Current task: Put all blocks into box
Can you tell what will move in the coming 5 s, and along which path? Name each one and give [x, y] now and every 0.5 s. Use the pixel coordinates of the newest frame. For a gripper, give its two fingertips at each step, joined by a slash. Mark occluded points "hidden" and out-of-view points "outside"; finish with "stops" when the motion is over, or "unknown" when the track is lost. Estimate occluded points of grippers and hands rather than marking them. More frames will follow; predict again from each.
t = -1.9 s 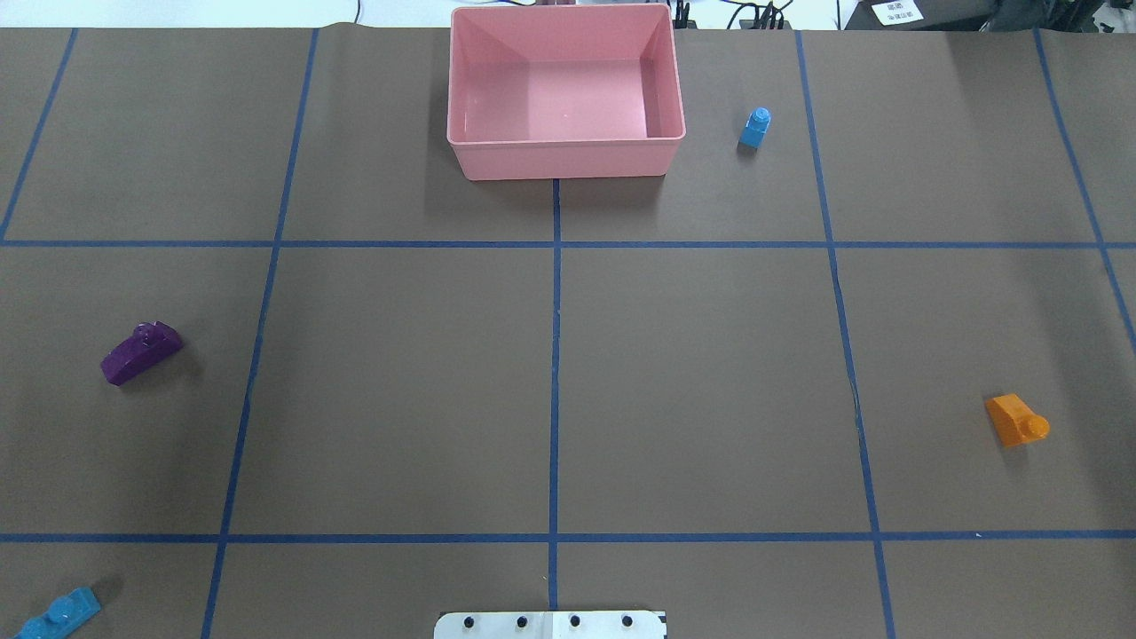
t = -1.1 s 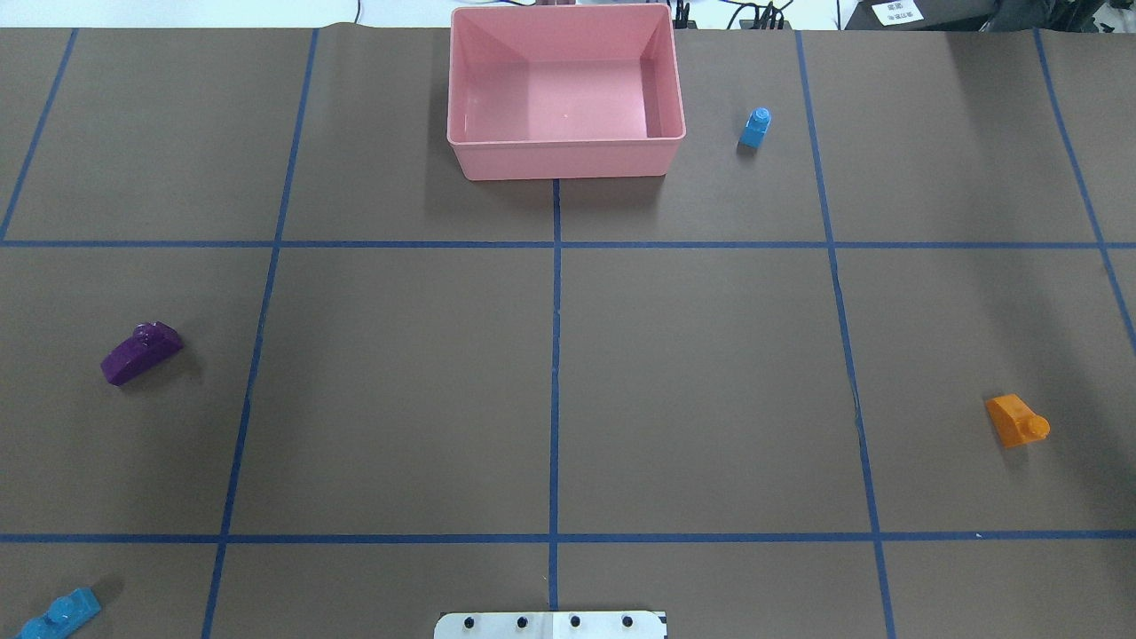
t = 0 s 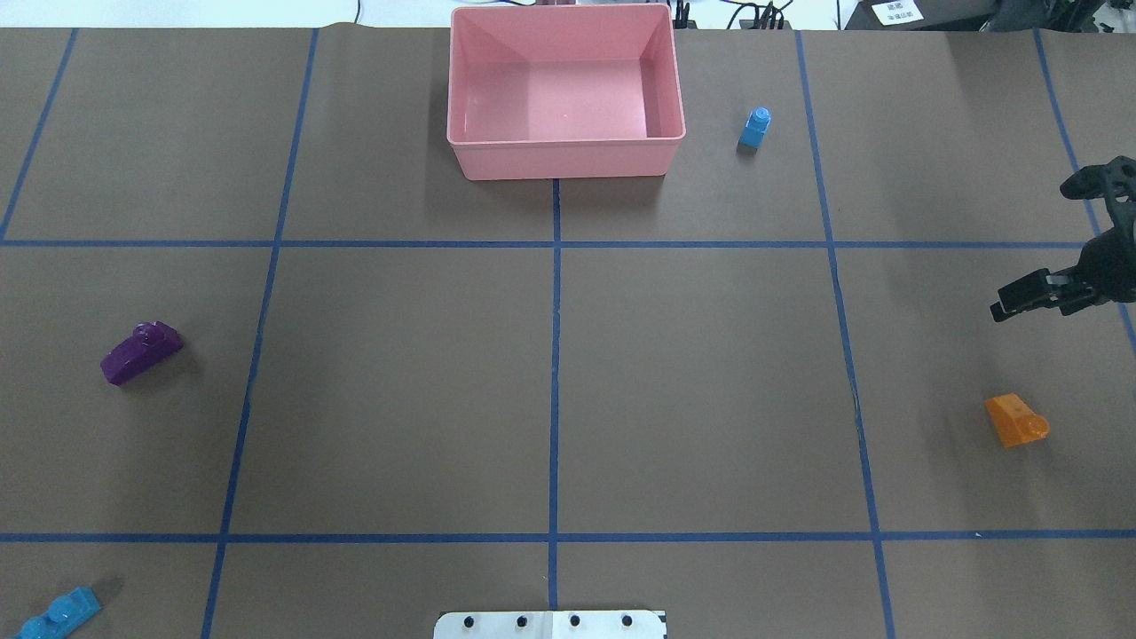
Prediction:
orange block: [1017, 419] [1017, 419] [1017, 419] [1017, 419] [1017, 419] [1017, 419] [1015, 409] [1031, 355] [967, 218] [867, 157] [764, 102]
robot's left gripper: outside outside outside outside outside outside outside outside outside/[30, 226] [57, 263]/[106, 294] [105, 298]/[150, 335]
robot's right gripper: [995, 315]/[1059, 309] [981, 384]/[1042, 372] [1002, 417]/[1064, 404] [1007, 425]/[1043, 417] [1002, 428]/[1037, 421] [1002, 433]/[1035, 425] [1007, 424]/[1030, 419] [1021, 367]/[1045, 365] [952, 225]/[979, 226] [847, 131]/[876, 133] [714, 73]/[742, 77]

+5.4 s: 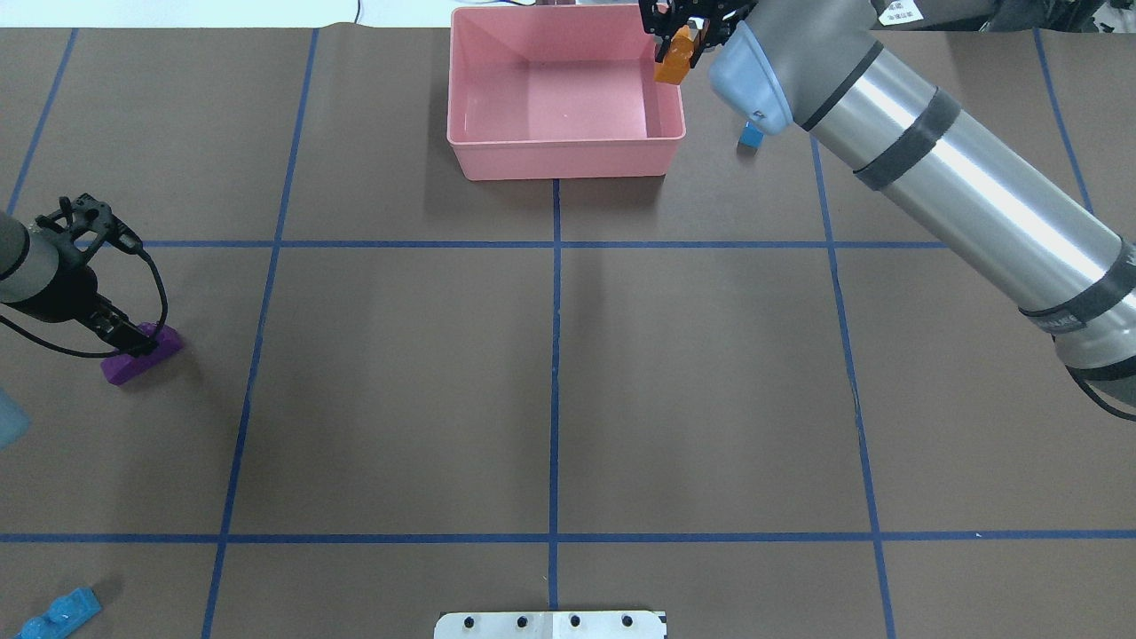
orange block: [676, 55] [640, 36] [609, 55] [570, 122] stops
purple block: [142, 351] [142, 351] [142, 351] [135, 348] [143, 339] [198, 279] [321, 186] [417, 105] [457, 65] [475, 53] [488, 64]
robot's left gripper: [114, 314]/[158, 352] [119, 324]/[160, 361] [124, 329]/[162, 362] [138, 343]/[155, 356] [143, 337]/[159, 349] [191, 275]/[214, 281] [318, 175]/[343, 173] [411, 92]/[438, 87] [452, 51]/[478, 46] [464, 39]/[489, 35] [481, 62]/[505, 59]
robot's right gripper: [661, 58]/[687, 62] [627, 38]/[652, 41] [598, 58]/[622, 60] [583, 57]/[633, 62] [584, 34]/[652, 43] [680, 48]/[751, 50] [796, 82]/[860, 69] [772, 101]/[829, 88] [734, 120]/[788, 106] stops

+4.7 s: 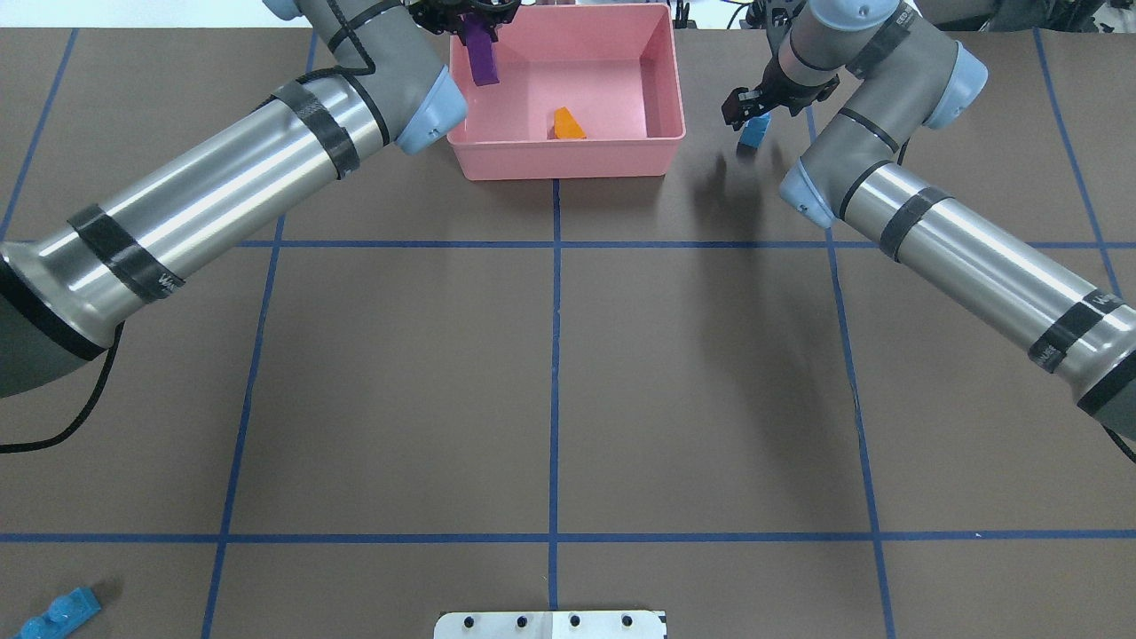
purple block: [481, 52] [495, 76] [500, 94] [499, 108] stops
small blue block: [754, 128] [754, 128] [758, 118] [765, 101] [766, 75] [760, 36] [695, 24] [630, 59] [603, 98] stops
robot's left gripper: [469, 44]/[493, 40] [489, 72]/[512, 68] [488, 76]/[512, 71] [474, 74]/[536, 61] [478, 71]/[540, 58] [476, 61]/[540, 48] [408, 64]/[475, 56] [273, 116]/[342, 121] [130, 205]/[202, 220] [26, 291]/[101, 310] outside/[47, 430]
robot's right gripper: [739, 125]/[791, 111] [743, 125]/[789, 113] [743, 126]/[779, 117] [753, 117]/[777, 111] [771, 76]/[788, 72] [755, 30]/[774, 27] [689, 14]/[709, 13] [622, 40]/[642, 38] [592, 44]/[645, 43] [611, 40]/[676, 43] [726, 88]/[792, 91]

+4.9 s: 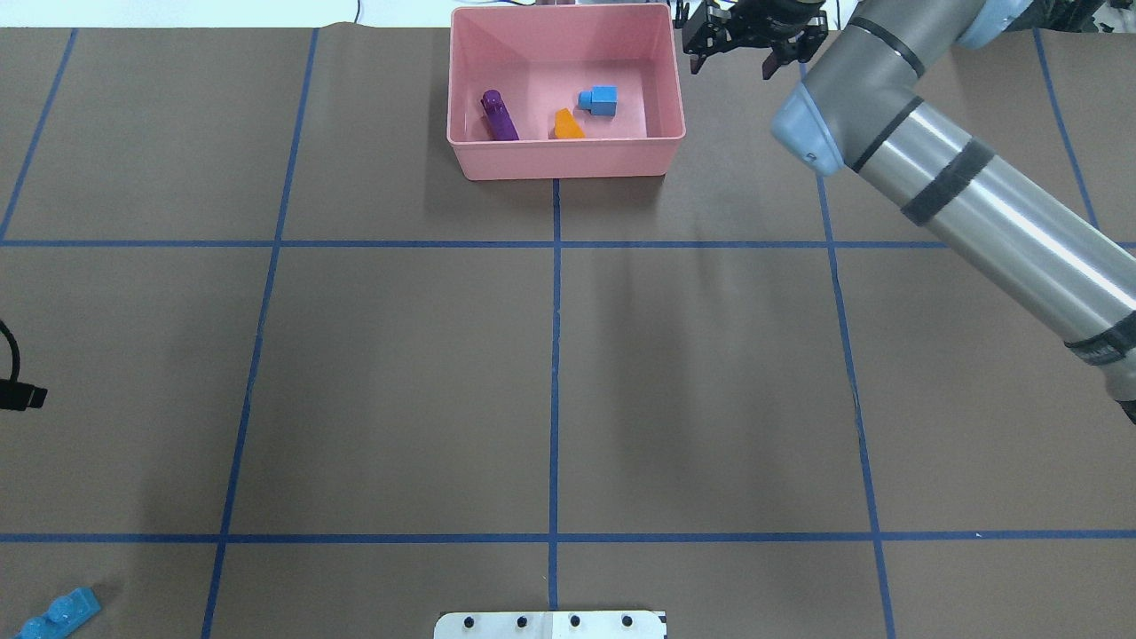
long blue block: [57, 618] [57, 618] [57, 618] [57, 618] [57, 618] [57, 618] [56, 617] [54, 616] [69, 615] [98, 588] [175, 470]
robot's left gripper: outside/[50, 396] outside/[61, 514] [21, 565]/[87, 585] [5, 595]/[70, 619] [3, 611]/[68, 637] [4, 610]/[68, 637] [11, 624]/outside [39, 635]/outside outside [91, 603]/[115, 606] [167, 474]/[191, 474]
robot's right gripper: [695, 71]/[760, 75] [835, 165]/[900, 158] [958, 240]/[1027, 223] [1031, 292]/[1101, 271] [1091, 337]/outside [1126, 362]/outside outside outside outside outside outside

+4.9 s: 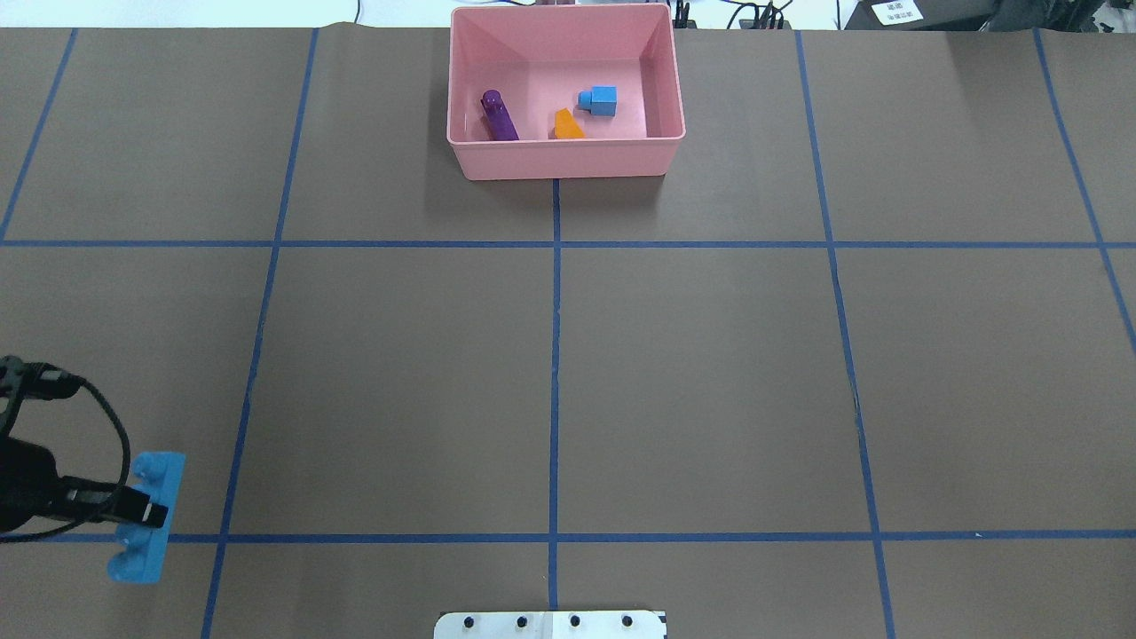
long blue block: [147, 517] [256, 338] [295, 260] [303, 233] [359, 183] [440, 114] [494, 71] [529, 52] [544, 50] [544, 62] [547, 71]
robot's left gripper: [145, 518]/[168, 519] [252, 342]/[276, 338] [290, 263]/[314, 257] [295, 239]/[319, 232] [353, 187]/[377, 180] [429, 108]/[452, 99] [483, 64]/[506, 51] [519, 44]/[542, 30] [526, 44]/[549, 29] [527, 58]/[547, 45] [529, 65]/[549, 52]

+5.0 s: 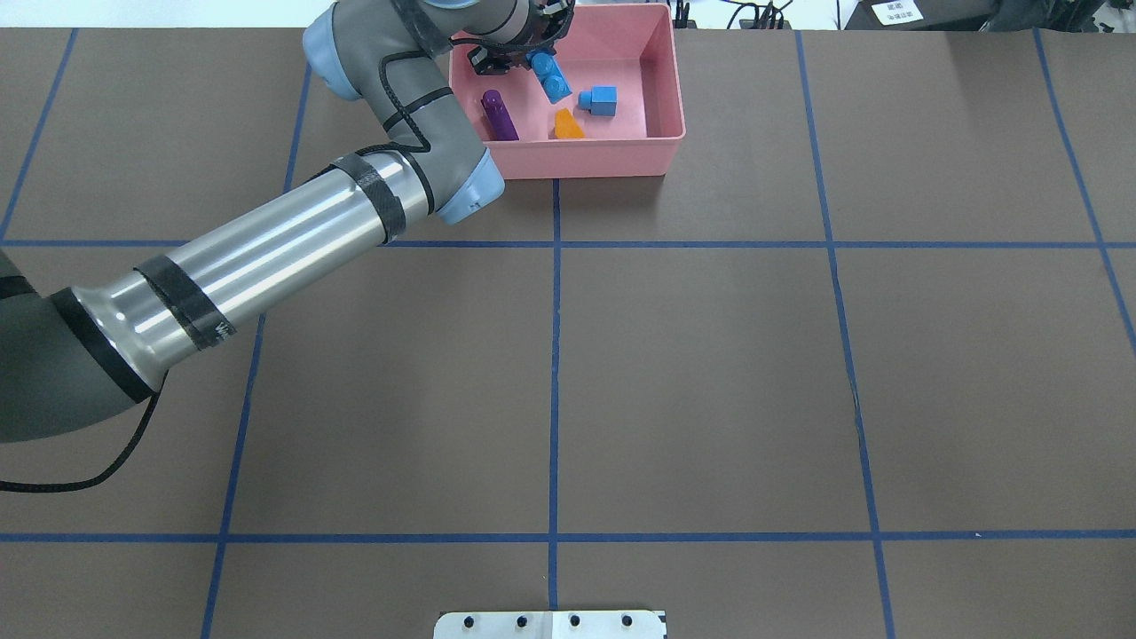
long blue block: [547, 71] [532, 101] stops
green block: hidden hidden hidden hidden hidden hidden hidden hidden [1073, 26] [862, 10] [703, 2]
robot's left gripper: [529, 65]/[550, 52] [521, 74]/[575, 40] [528, 81]/[584, 47] [536, 82]/[591, 48] [533, 83]/[588, 49] [527, 84]/[582, 49] [499, 57]/[555, 21] [363, 2]/outside [187, 1]/[258, 3] [31, 43]/[107, 65] outside/[49, 107]
robot's right gripper: outside outside outside outside outside outside outside outside [1058, 12]/[1088, 5] outside outside

